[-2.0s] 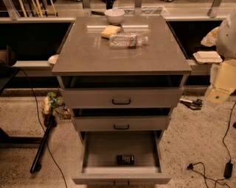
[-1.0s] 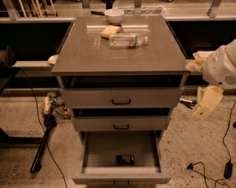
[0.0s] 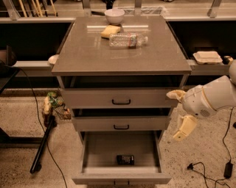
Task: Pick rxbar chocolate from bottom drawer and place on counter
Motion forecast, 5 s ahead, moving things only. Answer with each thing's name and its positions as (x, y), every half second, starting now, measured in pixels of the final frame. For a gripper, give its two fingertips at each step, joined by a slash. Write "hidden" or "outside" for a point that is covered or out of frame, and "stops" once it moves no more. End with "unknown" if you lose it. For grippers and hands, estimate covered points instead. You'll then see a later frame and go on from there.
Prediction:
robot gripper: (167, 94)/(174, 138) (159, 109)/(163, 152) (153, 124)/(155, 165) (148, 133)/(147, 170) (145, 136)/(144, 171) (141, 137)/(142, 171) (133, 139)/(137, 171) (130, 142)/(132, 172) (127, 142)/(127, 170) (126, 141)/(126, 168) (126, 141)/(125, 167)

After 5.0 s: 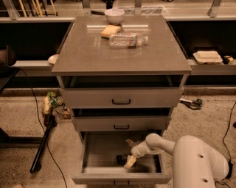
black rxbar chocolate bar: (125, 160) (125, 160) (125, 160) (125, 160) (125, 160) (126, 160) (127, 159) (129, 157) (129, 153) (130, 153) (131, 152)
robot gripper: (126, 141)/(125, 167) (127, 143)/(126, 169) (127, 144)/(126, 170) (126, 146)/(125, 169) (125, 147)/(124, 168) (124, 152)/(124, 165) (124, 154)/(124, 164) (126, 151)/(126, 162) (125, 148)/(125, 159) (126, 147)/(127, 159) (126, 147)/(129, 159)

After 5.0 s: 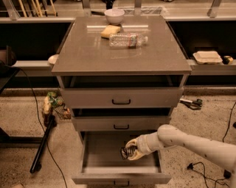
black rxbar chocolate bar: (131, 152) (130, 150) (131, 149) (135, 143) (141, 129) (145, 118) (144, 115) (143, 91) (139, 74) (134, 59) (126, 51)
robot gripper: (126, 147)/(129, 159) (126, 145)/(129, 158) (126, 144)/(129, 157) (130, 137)/(133, 151) (136, 123)/(139, 138) (139, 111)/(142, 127) (137, 108)/(140, 124) (137, 84)/(139, 99) (133, 66)/(135, 80) (129, 51)/(129, 65) (121, 43)/(120, 56)

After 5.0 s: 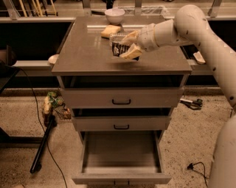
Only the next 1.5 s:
black rxbar chocolate bar: (126, 51) (117, 52) (109, 53) (106, 54)
robot gripper: (121, 43)/(120, 56) (112, 44)/(112, 56) (104, 45)/(104, 57) (103, 42)/(102, 56)

